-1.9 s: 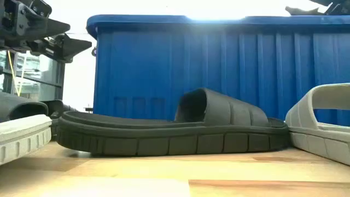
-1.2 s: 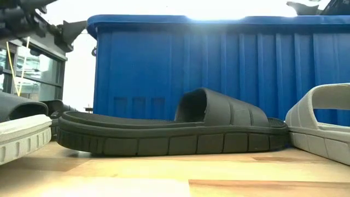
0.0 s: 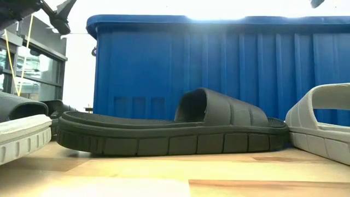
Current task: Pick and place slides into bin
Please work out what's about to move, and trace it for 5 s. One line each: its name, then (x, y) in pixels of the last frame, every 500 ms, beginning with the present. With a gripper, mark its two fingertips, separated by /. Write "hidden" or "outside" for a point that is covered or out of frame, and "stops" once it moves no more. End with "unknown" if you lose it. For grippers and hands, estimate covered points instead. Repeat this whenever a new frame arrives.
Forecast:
left gripper: (54, 0)/(78, 0) (59, 0)/(83, 0) outside outside outside outside outside outside (20, 69)/(25, 65) (36, 78)/(42, 71) (52, 87)/(60, 76)

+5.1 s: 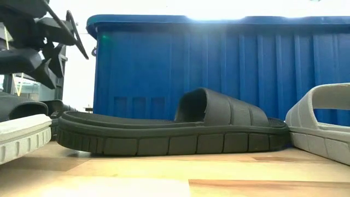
dark gray slide sandal: (19, 121) (19, 121) (19, 121) (19, 121) (19, 121) (19, 121) (19, 121) (19, 121) (19, 121) (19, 121) (27, 117)
left gripper: (54, 89)/(62, 77) (30, 66)/(39, 58) (28, 51)/(37, 46) (57, 42)/(66, 37) (72, 33)/(80, 25) outside outside outside outside (3, 89)/(10, 87) (4, 88)/(9, 86)

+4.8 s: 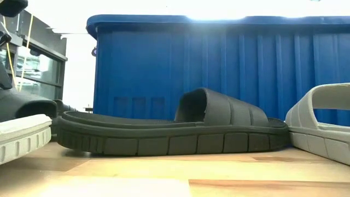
dark gray slide sandal: (26, 119) (28, 113) (36, 33) hidden hidden hidden hidden hidden hidden hidden hidden

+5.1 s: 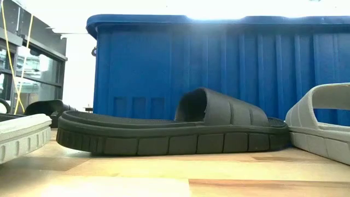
dark gray slide sandal: hidden hidden hidden hidden (211, 2) (200, 3) (189, 3) (187, 3) (186, 2) (188, 3) hidden

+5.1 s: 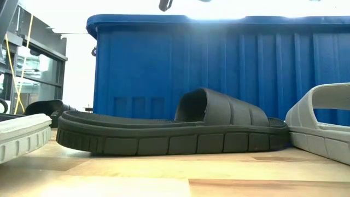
left gripper: outside outside (235, 10)/(214, 12) (236, 10)/(215, 13) (236, 12)/(215, 14) (241, 33)/(219, 34) (236, 55)/(216, 55) outside outside outside outside

